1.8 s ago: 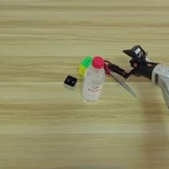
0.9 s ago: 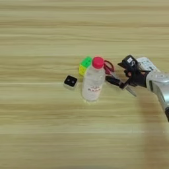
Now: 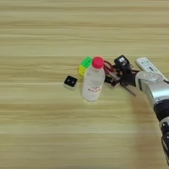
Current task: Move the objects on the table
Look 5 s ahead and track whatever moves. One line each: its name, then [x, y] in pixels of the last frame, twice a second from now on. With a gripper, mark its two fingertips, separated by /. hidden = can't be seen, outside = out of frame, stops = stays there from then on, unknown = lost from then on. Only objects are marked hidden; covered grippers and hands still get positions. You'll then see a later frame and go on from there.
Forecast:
red-handled scissors: [114, 75] [111, 73] [108, 70] [107, 69] [115, 62] [125, 60] [134, 72] [136, 74] stops
black robot gripper: [101, 77]/[112, 66] [103, 73]/[109, 67] [104, 71]/[107, 68] [104, 70]/[106, 68] [112, 63]/[114, 61] [123, 60]/[124, 58] [131, 72]/[133, 70] [132, 75]/[137, 72] [125, 67]/[134, 61] [114, 56]/[127, 44] [106, 55]/[119, 36]

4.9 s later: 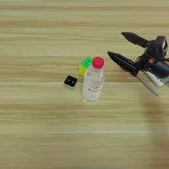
clear water bottle with red cap: [94, 80] [94, 80] [94, 80] [94, 79] [95, 77] [97, 73] [112, 58] [118, 60] [119, 61] [120, 60] [120, 59]
black robot gripper: [107, 52]/[121, 33] [98, 70]/[110, 47] [90, 85]/[101, 59] [90, 87]/[100, 66] [91, 85]/[100, 67] [93, 81]/[102, 65] [108, 64]/[118, 51] [114, 65]/[124, 53] [115, 66]/[125, 54] [115, 65]/[126, 53] [115, 67]/[126, 53]

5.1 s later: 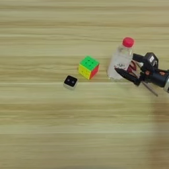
black robot gripper: [115, 68]/[126, 53] [114, 69]/[127, 51] [114, 58]/[131, 41] [114, 38]/[132, 19] [101, 46]/[118, 19] [87, 71]/[99, 45] [76, 93]/[85, 67] [74, 98]/[83, 75] [70, 96]/[79, 75] [65, 95]/[76, 75] [63, 94]/[74, 76]

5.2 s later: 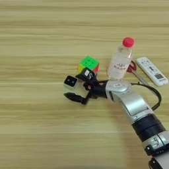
small black and silver camera: [71, 83] [70, 83] [68, 85] [72, 78] [90, 82] [115, 96] [117, 102] [117, 103] stops
black robot gripper: [64, 94]/[75, 76] [65, 92]/[74, 78] [65, 90]/[73, 79] [69, 84]/[76, 72] [88, 88]/[93, 75] [114, 103]/[117, 89] [116, 108]/[119, 93] [116, 110]/[118, 93] [110, 108]/[113, 84] [104, 96]/[107, 68] [108, 63]/[118, 36]

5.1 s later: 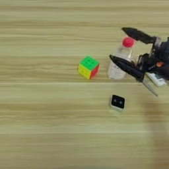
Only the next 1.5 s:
black robot gripper: [110, 55]/[121, 29] [116, 34]/[135, 13] [113, 39]/[132, 23] [110, 47]/[128, 32]

